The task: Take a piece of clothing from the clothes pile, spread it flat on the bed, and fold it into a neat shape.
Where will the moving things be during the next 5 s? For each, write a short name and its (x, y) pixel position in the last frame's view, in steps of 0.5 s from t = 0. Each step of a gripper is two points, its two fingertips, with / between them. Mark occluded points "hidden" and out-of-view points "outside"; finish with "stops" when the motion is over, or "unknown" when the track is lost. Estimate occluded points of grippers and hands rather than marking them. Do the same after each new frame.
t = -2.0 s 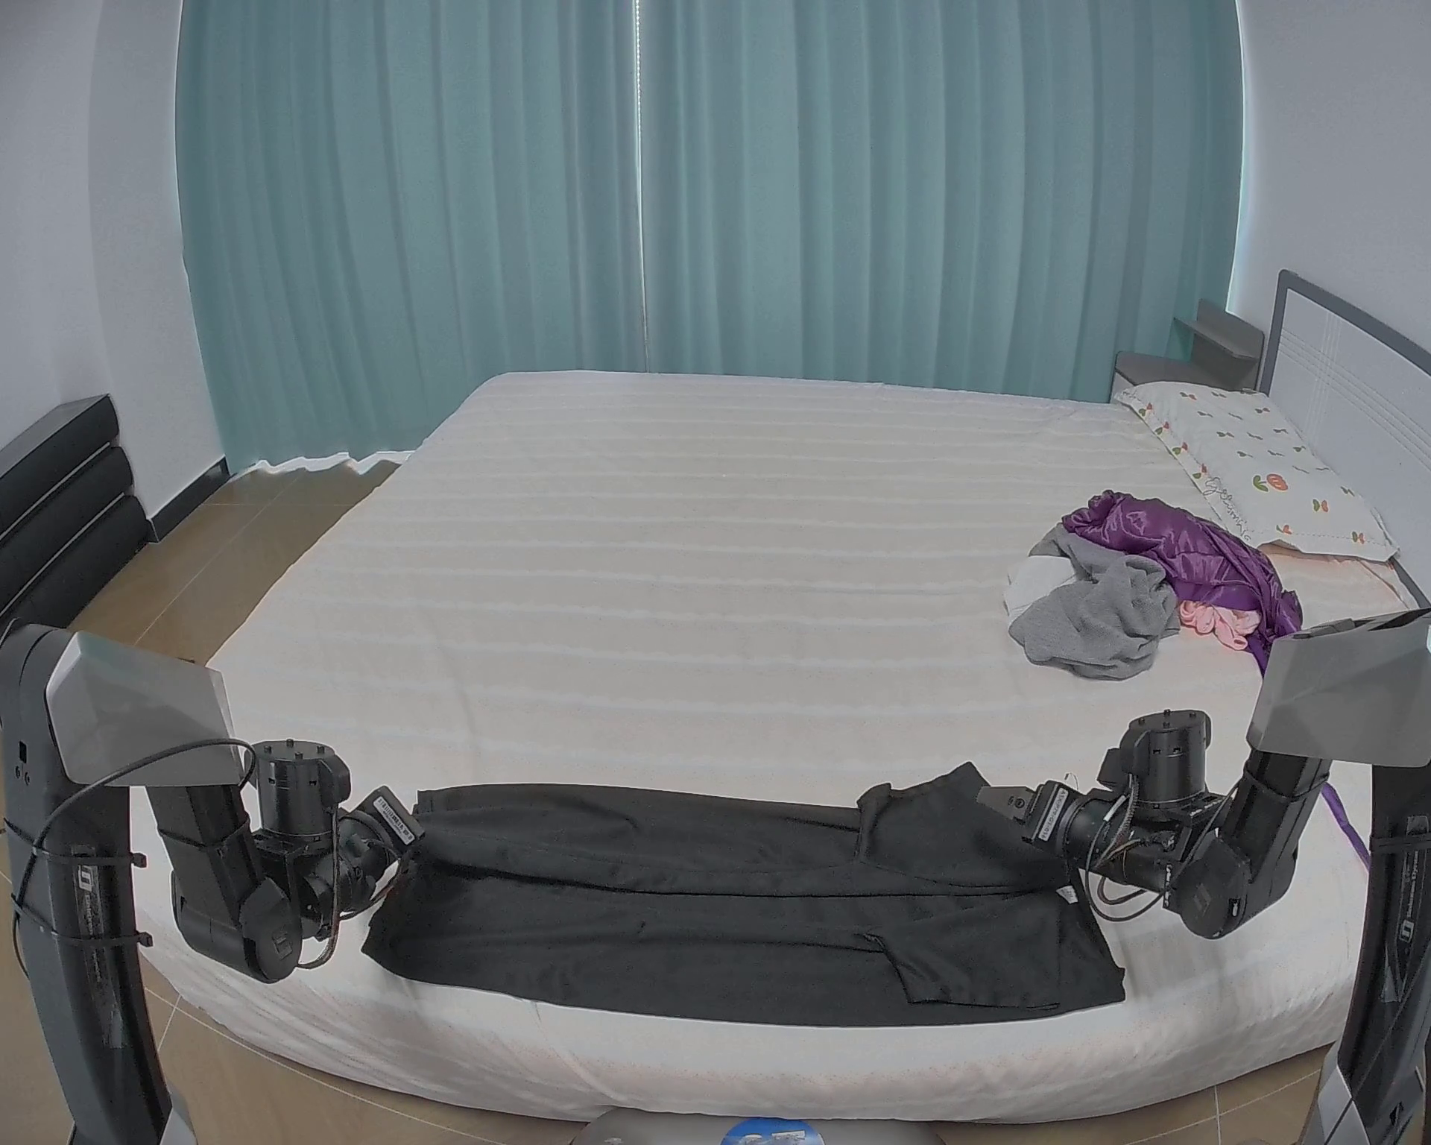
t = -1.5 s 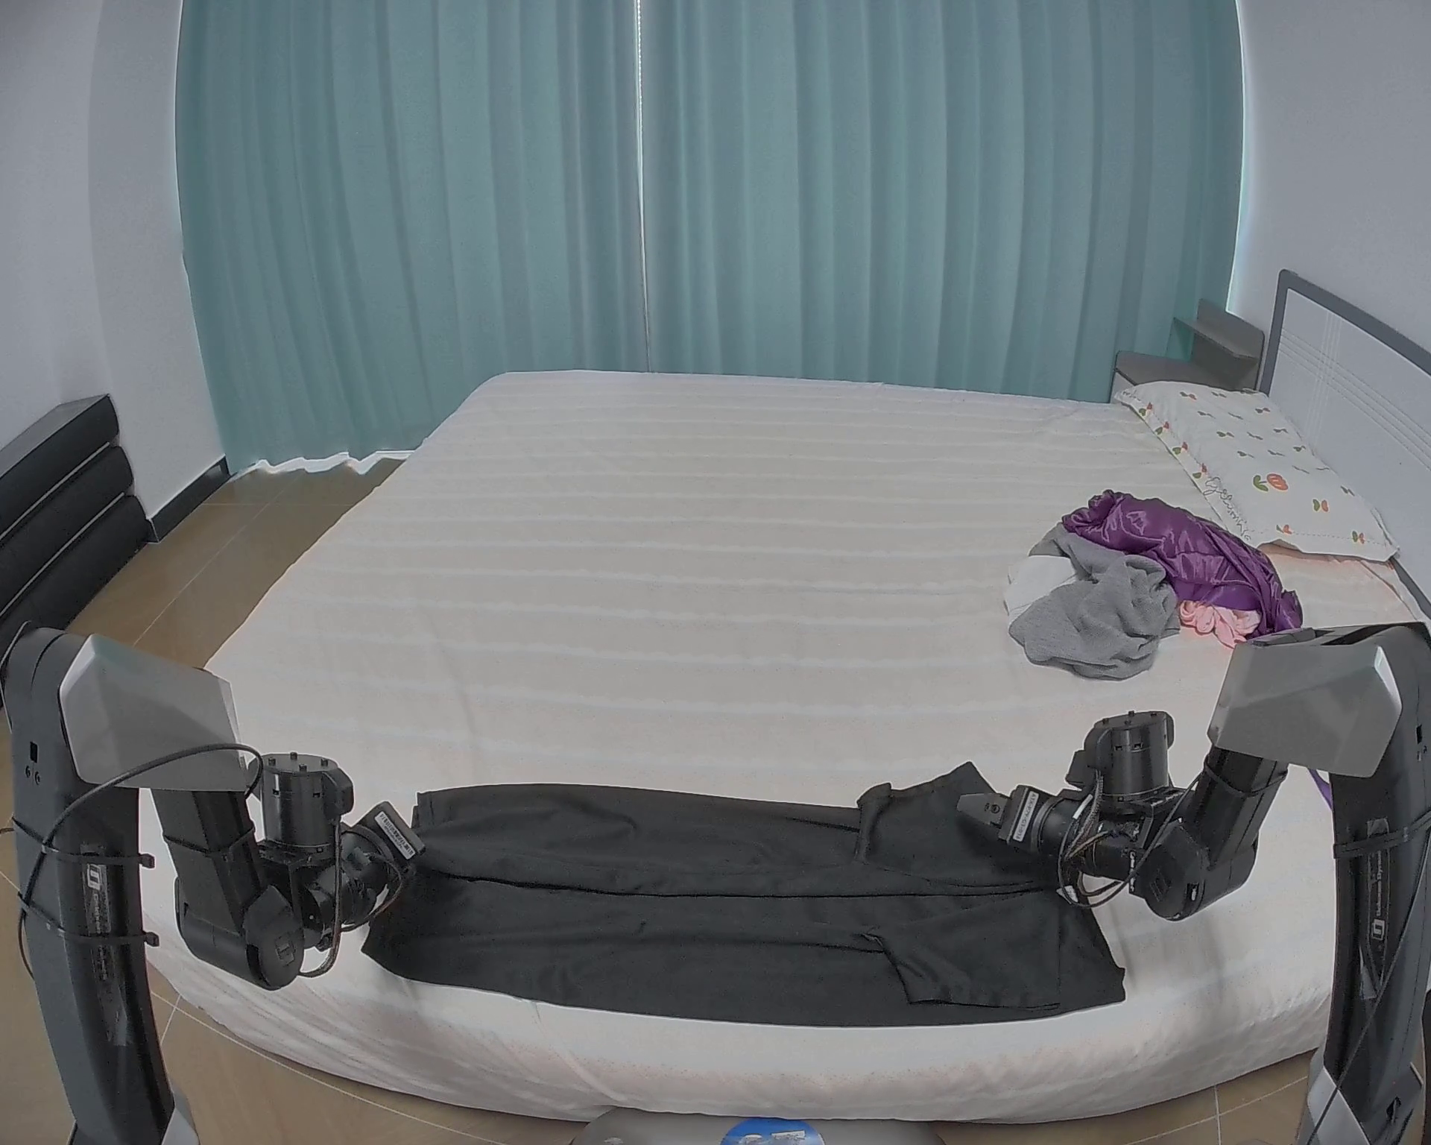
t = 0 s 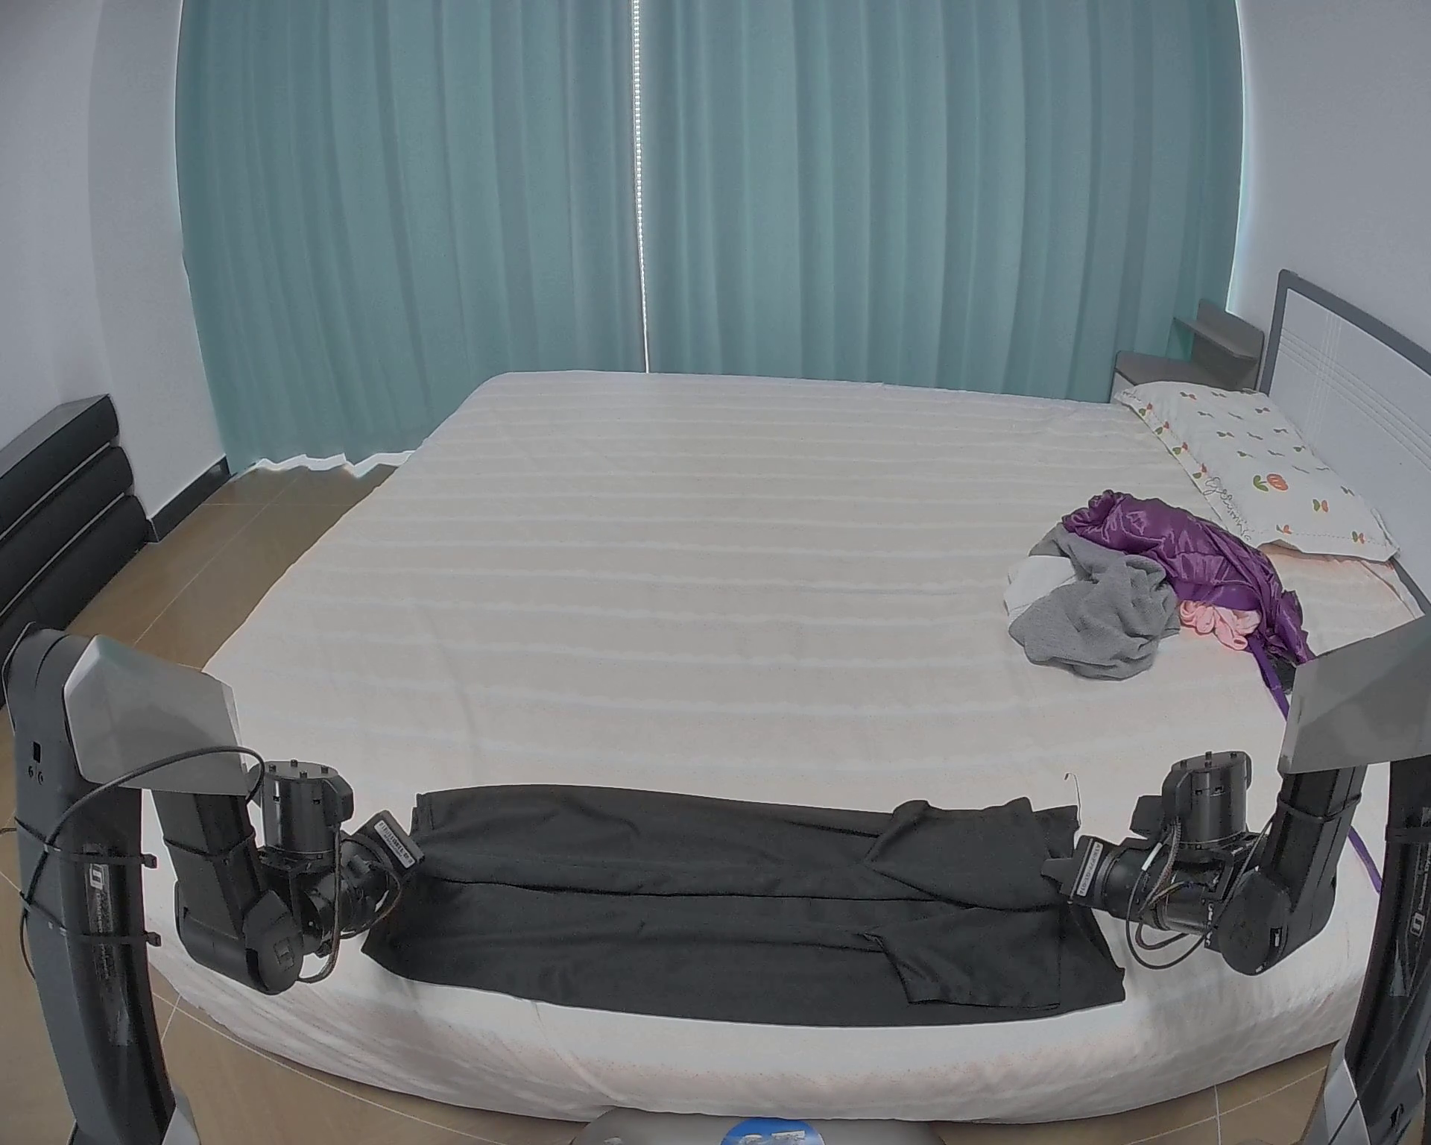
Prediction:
black shirt: (747, 906) (747, 906) (747, 906) (747, 905) (746, 901) (745, 884) (745, 864) stops
robot's left gripper: (395, 844)/(399, 841) (394, 846)/(398, 843) (395, 848)/(398, 845) (394, 848)/(398, 845) (389, 818)/(392, 815) (393, 737)/(396, 734) (390, 707)/(394, 704) (390, 695)/(393, 693) (387, 701)/(391, 698) (385, 715)/(388, 712) (386, 694)/(390, 691)
robot's right gripper: (1048, 867)/(1056, 869) (1020, 851)/(1088, 894) (1000, 842)/(1065, 904) (1029, 876)/(1034, 880) (1053, 810)/(1057, 815) (1051, 751)/(1055, 755) (1050, 712)/(1053, 716) (1056, 687)/(1059, 691) stops

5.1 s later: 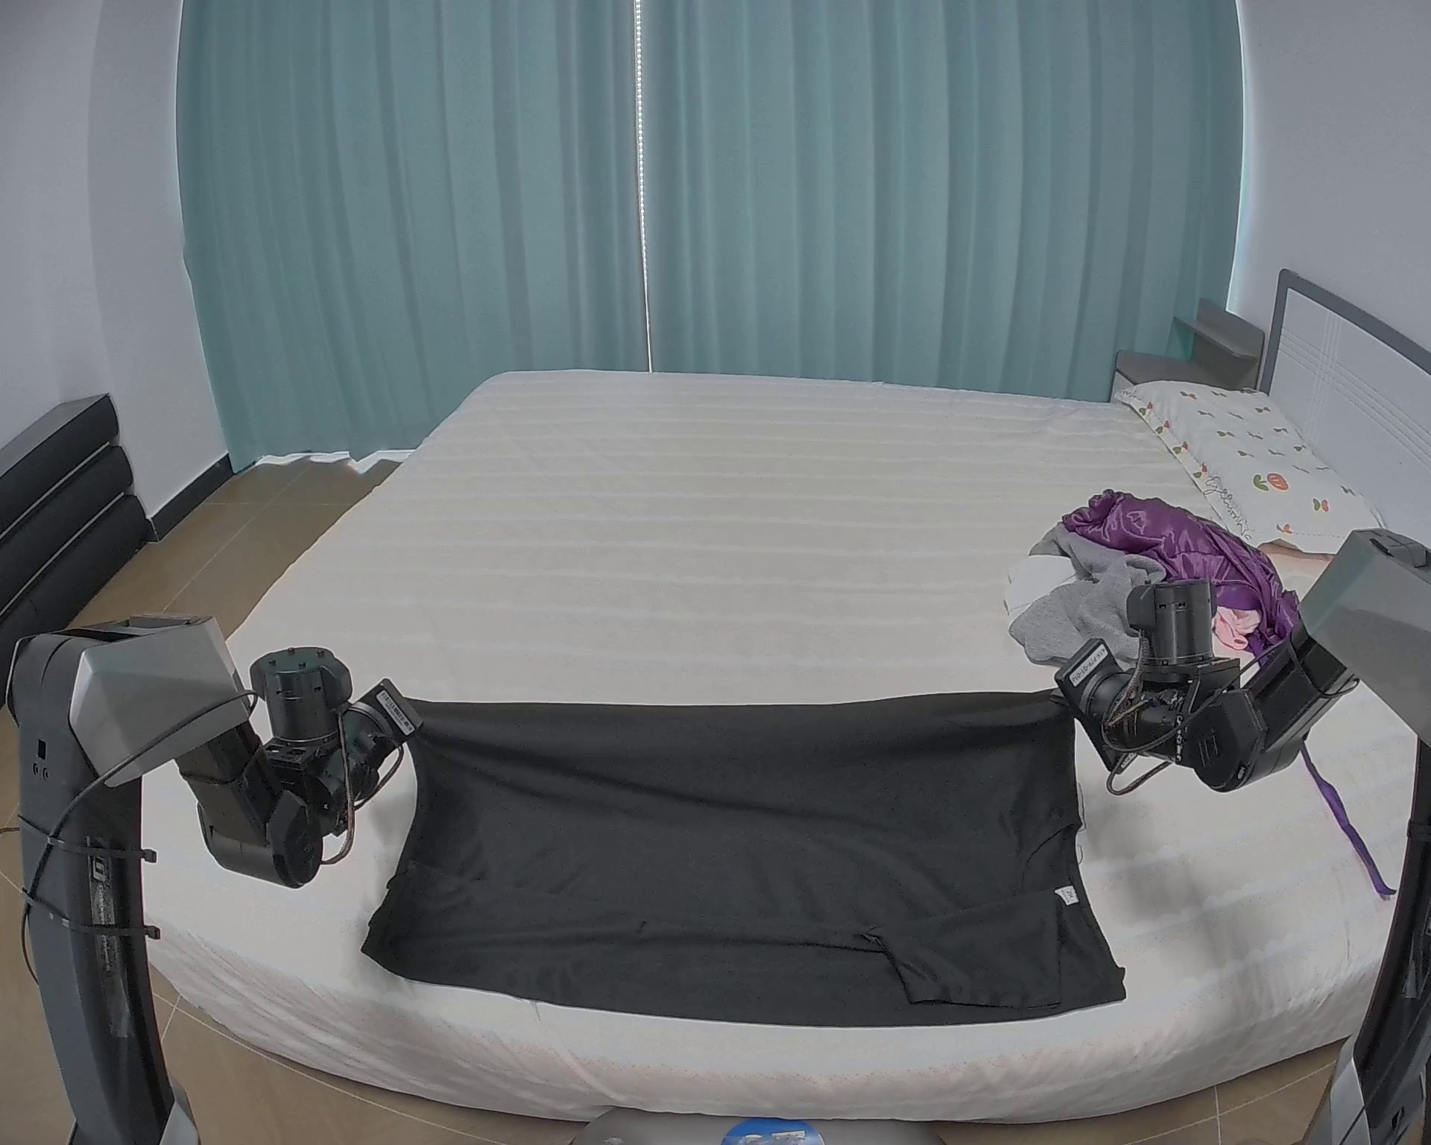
black shirt: (747, 854) (745, 890) (745, 904) stops
robot's left gripper: (386, 700)/(390, 697) (379, 764)/(383, 761) (376, 842)/(380, 840) (339, 870)/(412, 831) (365, 786)/(435, 742) (427, 789)/(441, 781) (422, 788)/(431, 782) (393, 806)/(455, 756) (391, 807)/(454, 757) (386, 796)/(448, 745) (378, 813)/(441, 762)
robot's right gripper: (1063, 696)/(1065, 701) (1070, 769)/(1073, 773) (1057, 842)/(1061, 845) (1035, 813)/(1093, 873) (1045, 762)/(1092, 831) (1040, 770)/(1084, 839) (1037, 776)/(1083, 844) (1046, 772)/(1093, 834) (1052, 793)/(1073, 816) (1060, 797)/(1073, 811) (1065, 763)/(1104, 832)

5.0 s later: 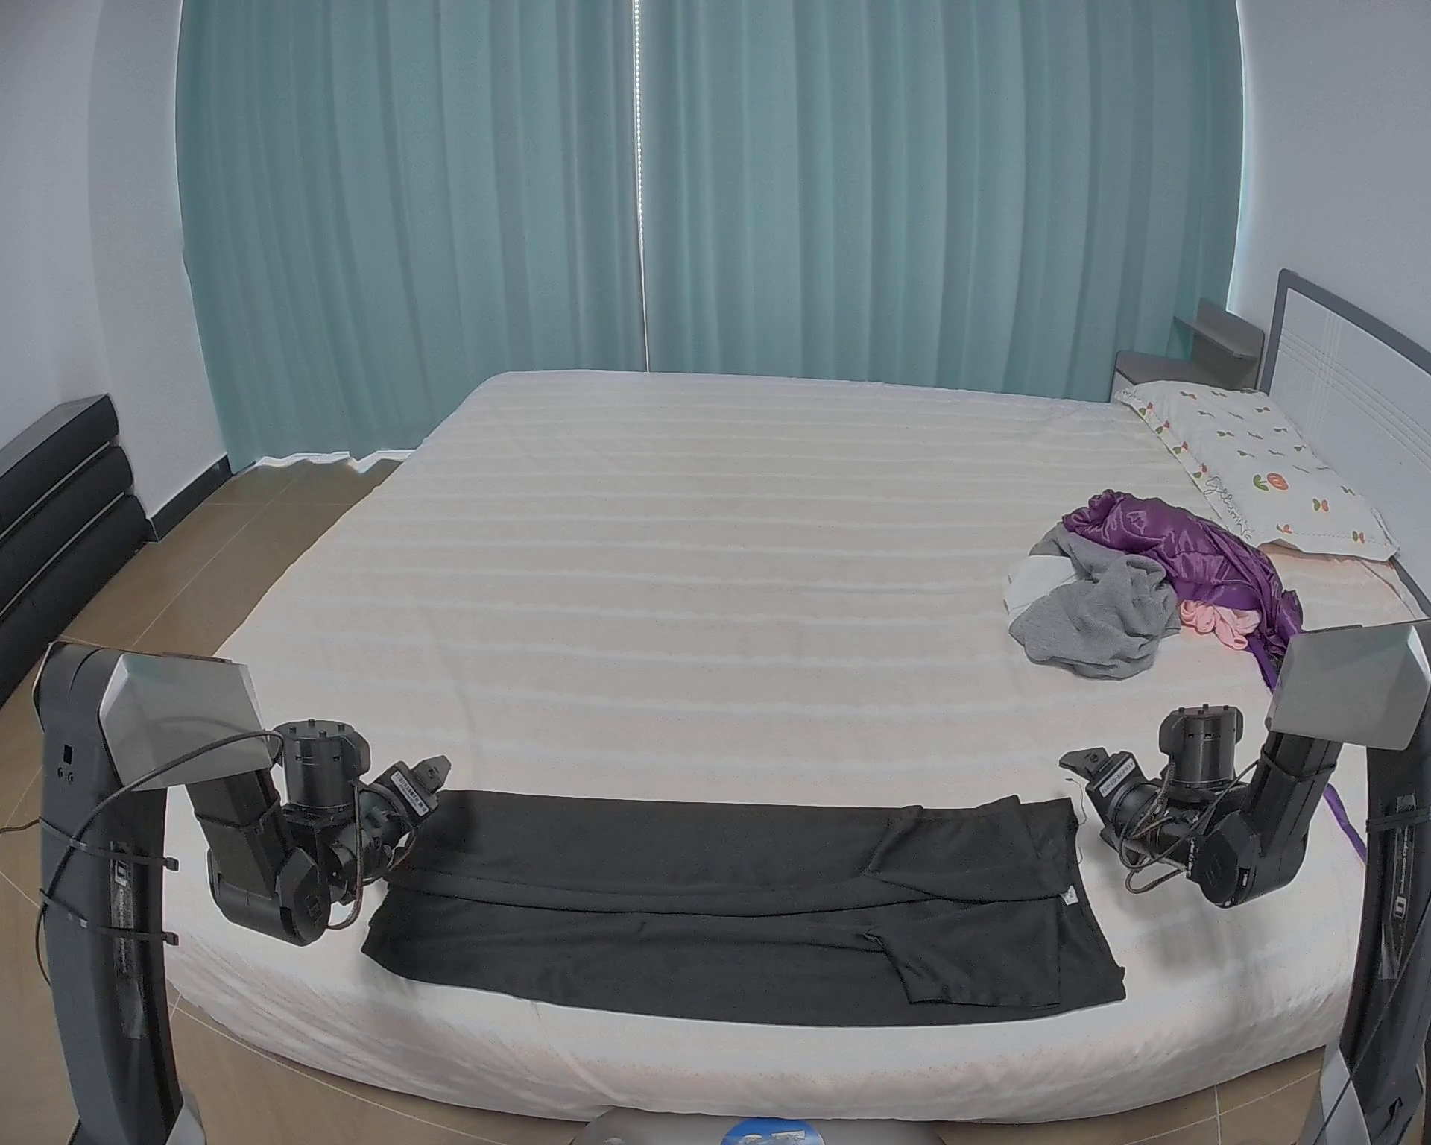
black shirt: (745, 906) (745, 886) (745, 874) (745, 874) (745, 874) (745, 874) (745, 874) (745, 881) (745, 891) (745, 902) (745, 906)
robot's left gripper: (378, 813)/(441, 762) (371, 840)/(436, 789) (352, 899)/(419, 849) (372, 899)/(377, 896) (368, 908)/(372, 905) (337, 911)/(404, 864) (335, 886)/(396, 830) stops
robot's right gripper: (1065, 763)/(1104, 832) (1072, 756)/(1108, 827) (1070, 761)/(1106, 832) (1070, 762)/(1106, 833) (1069, 764)/(1105, 835) (1070, 763)/(1106, 834) (1069, 763)/(1105, 834) (1067, 764)/(1106, 833) (973, 764)/(1042, 809) (846, 779)/(935, 801) (817, 789)/(906, 812)

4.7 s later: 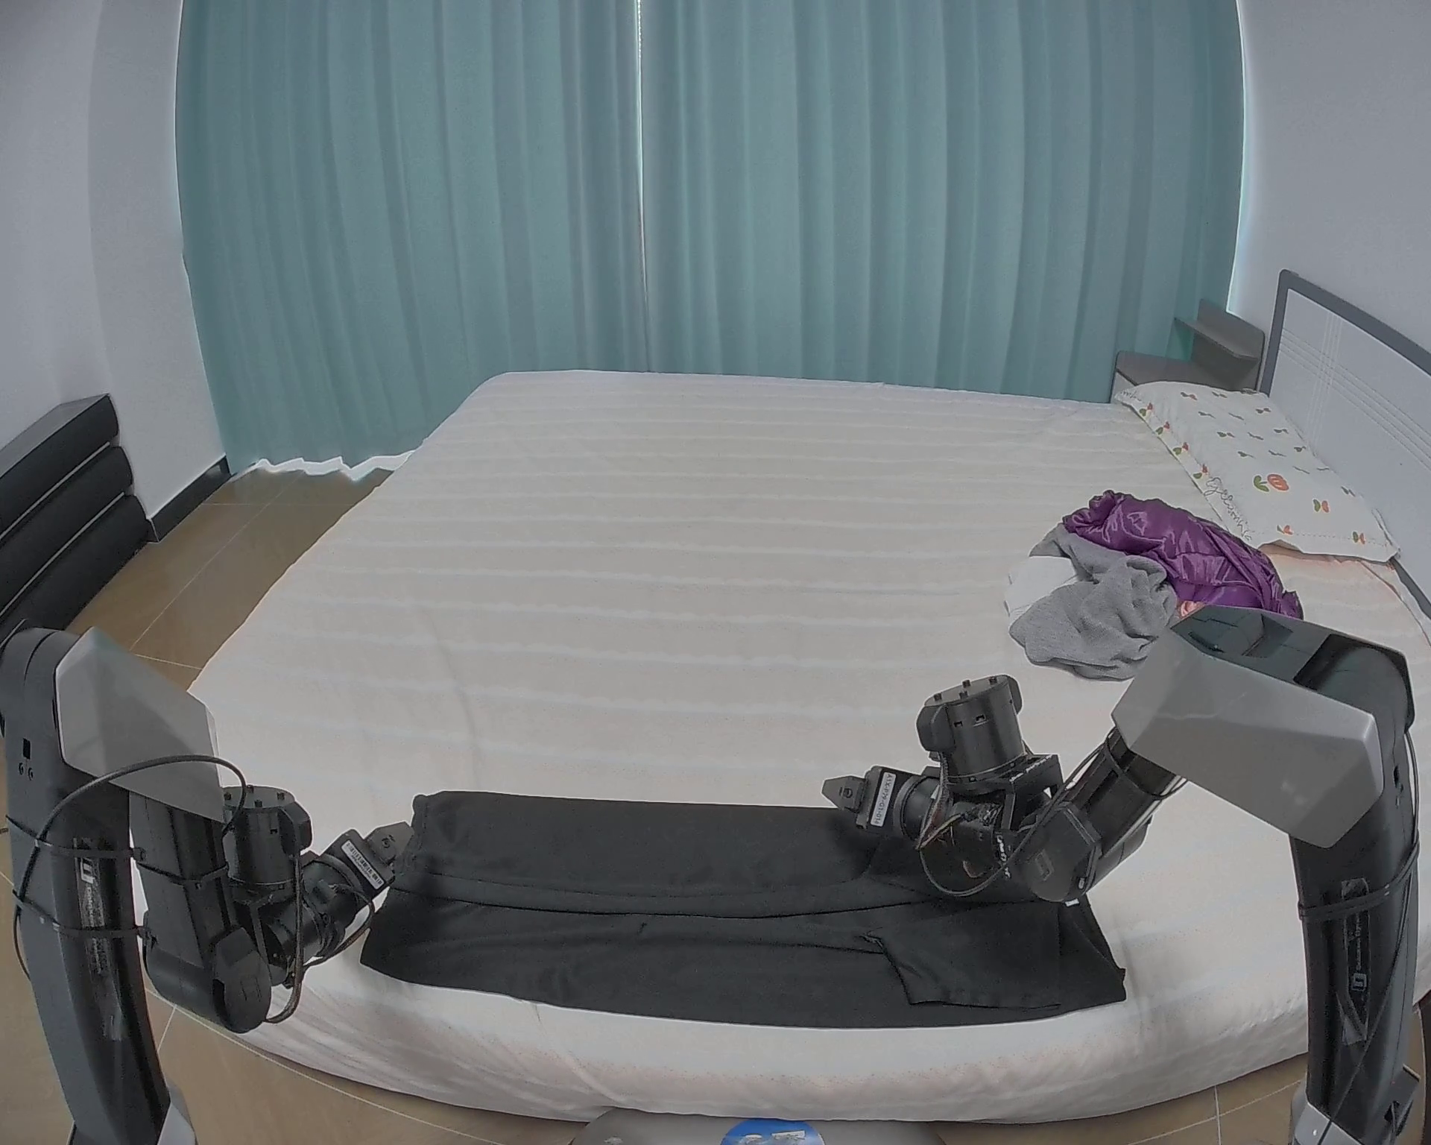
robot's left gripper: (343, 883)/(404, 828) (346, 884)/(406, 830) (350, 875)/(411, 822) (382, 875)/(455, 840) (401, 844)/(478, 819) (395, 866)/(476, 851) (400, 876)/(481, 861) (436, 872)/(445, 870) (434, 854)/(443, 852) (431, 850)/(438, 848) (431, 840)/(439, 837)
robot's right gripper: (834, 786)/(923, 807) (811, 780)/(897, 811) (910, 749)/(982, 804) (1035, 781)/(1080, 849) (1052, 815)/(1090, 886) (1051, 826)/(1089, 896) stops

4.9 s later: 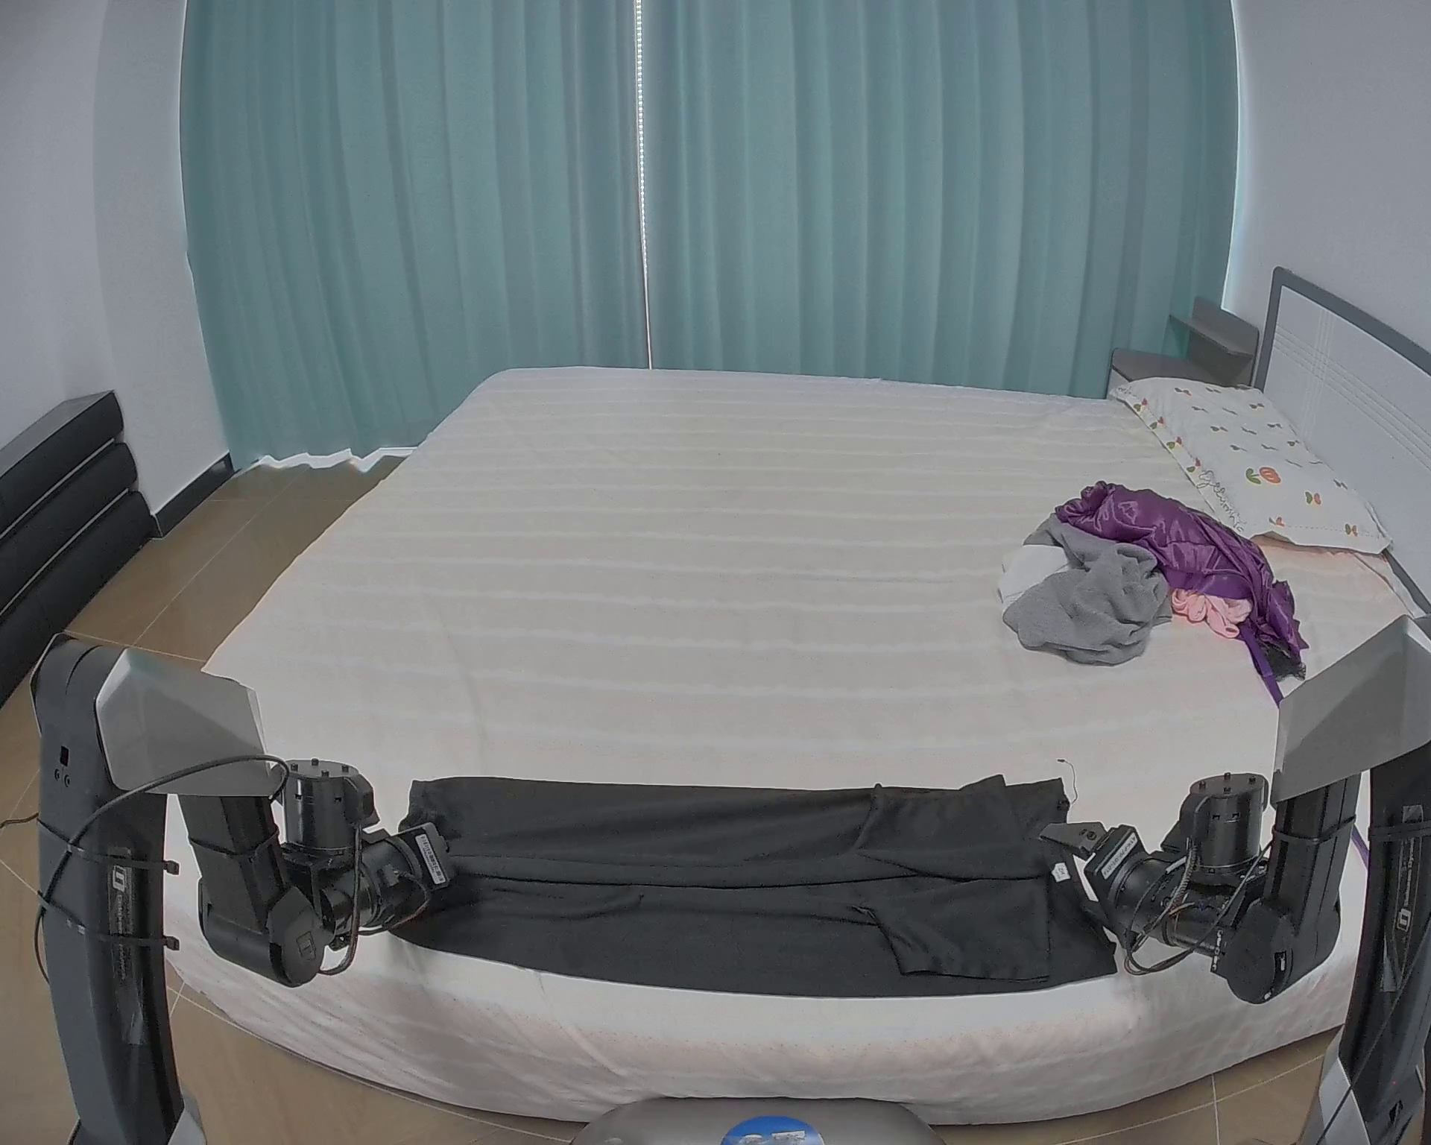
black shirt: (747, 881) (723, 880) (698, 879) (657, 881) (595, 883) (537, 883) (536, 906) (543, 906) (554, 906) (617, 908) (719, 908)
robot's left gripper: (430, 842)/(438, 840) (445, 828)/(453, 825) (451, 803)/(459, 800) (475, 786)/(484, 783) (527, 770)/(536, 767) (588, 784)/(598, 781) (627, 814)/(646, 811) (568, 835)/(672, 805) (480, 876)/(550, 806) (459, 885)/(517, 810) (461, 894)/(521, 821)

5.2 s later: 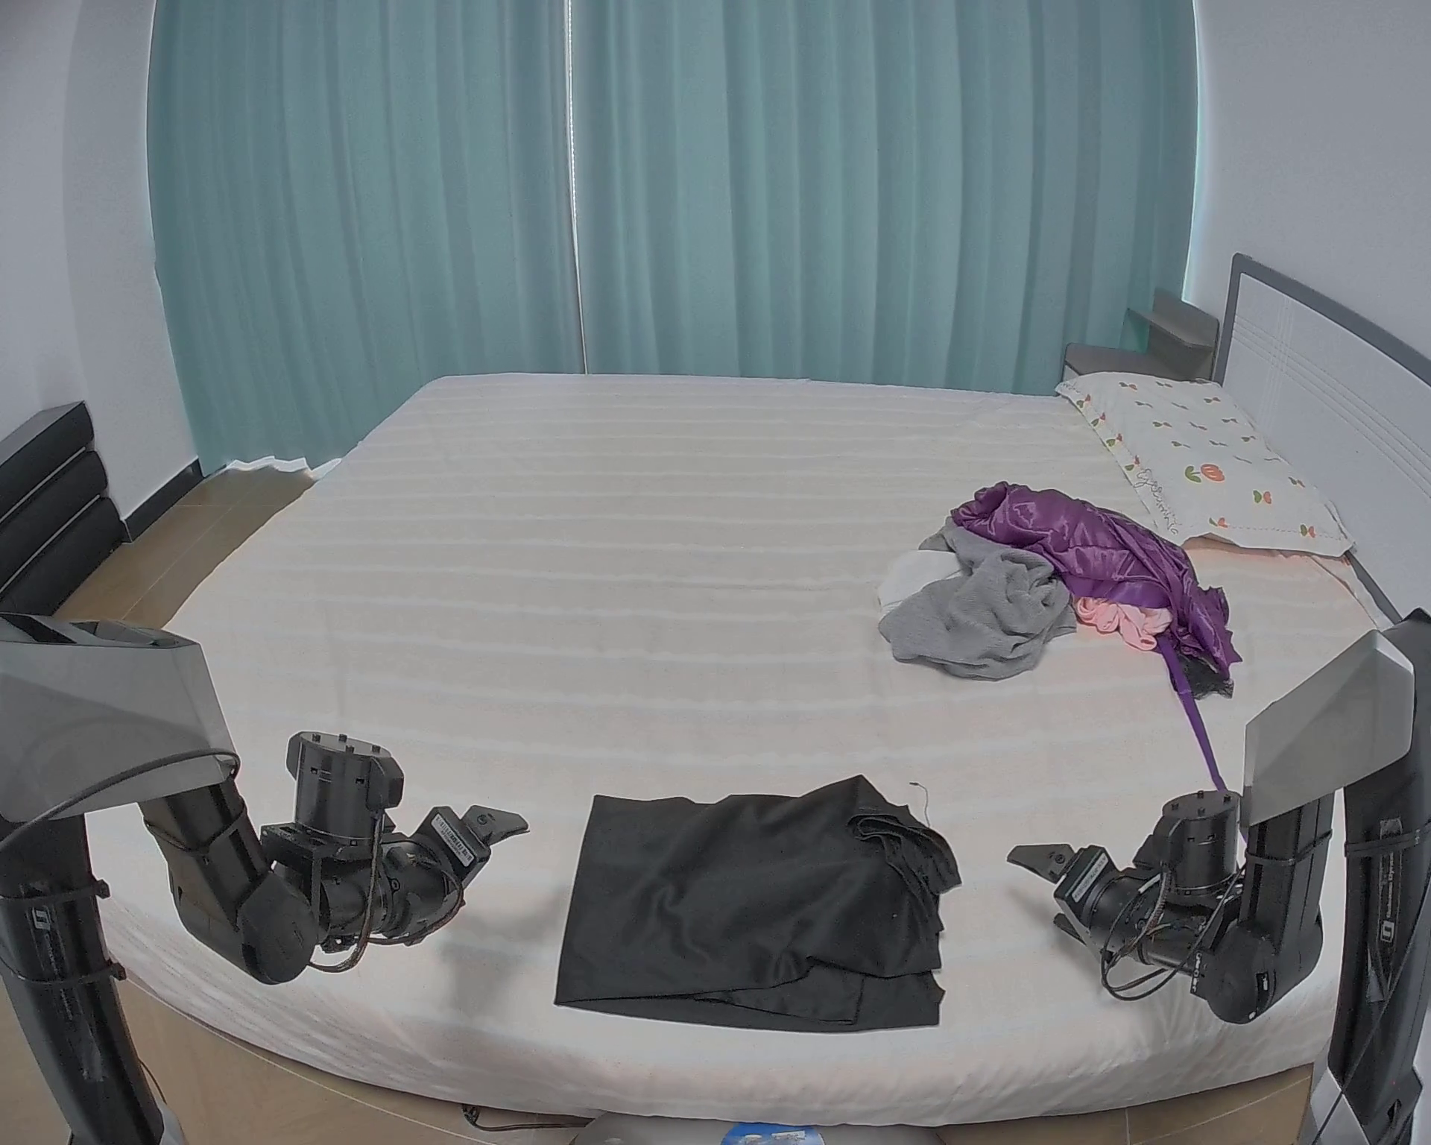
black shirt: (760, 908) (825, 915) (825, 919) (829, 921) stops
robot's right gripper: (1014, 856)/(1059, 917) (979, 893)/(1038, 935) (980, 928)/(1007, 940) (1010, 932)/(1014, 934) (1044, 943)/(1048, 945) (1009, 923)/(1073, 946) (917, 849)/(981, 877) (873, 857)/(942, 888) (977, 764)/(1035, 809) (965, 787)/(1009, 819) (1018, 800)/(1020, 803)

